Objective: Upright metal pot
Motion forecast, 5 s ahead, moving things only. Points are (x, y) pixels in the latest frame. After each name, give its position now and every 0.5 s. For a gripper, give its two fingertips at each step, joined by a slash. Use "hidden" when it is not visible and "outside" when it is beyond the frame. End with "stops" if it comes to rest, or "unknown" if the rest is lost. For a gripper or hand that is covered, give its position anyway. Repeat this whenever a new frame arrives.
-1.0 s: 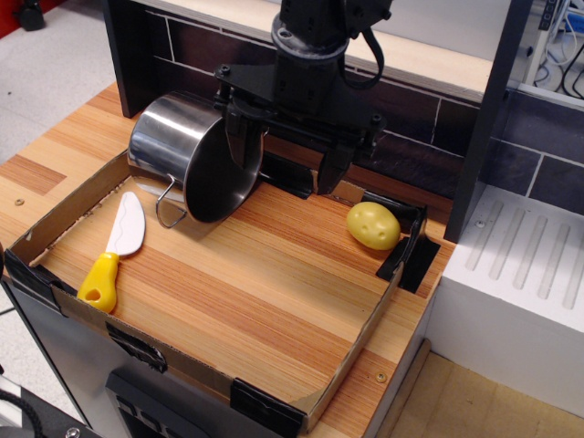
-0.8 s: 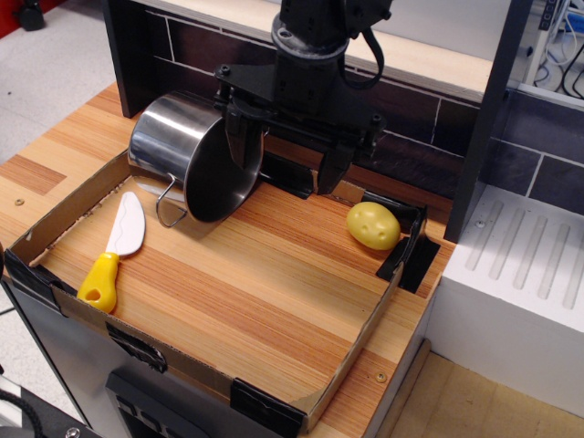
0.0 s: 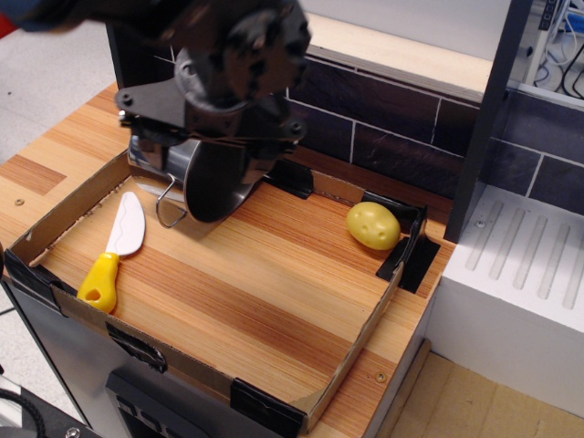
stainless steel pot: (194, 157) (194, 157) (194, 157) (195, 156) (200, 152) (216, 151) (235, 158) (240, 190) (235, 222) (245, 206) (235, 174)
black robot gripper: (158, 171)/(249, 183) (150, 186)/(237, 193) (151, 202)/(231, 208) (153, 190)/(227, 198) (157, 185)/(204, 190) (162, 189)/(187, 187) (167, 188)/(189, 187) (167, 210)/(188, 208) (160, 233)/(181, 229) (172, 217)/(194, 212) (163, 183)/(188, 180)

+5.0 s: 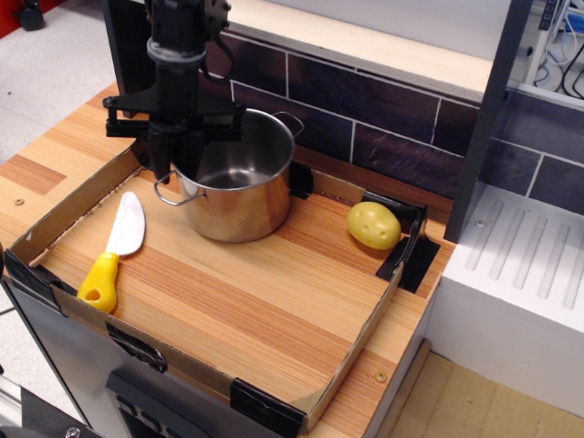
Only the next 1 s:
black robot gripper: (163, 183)/(188, 180) (125, 140)/(191, 145) (120, 9)/(213, 22)

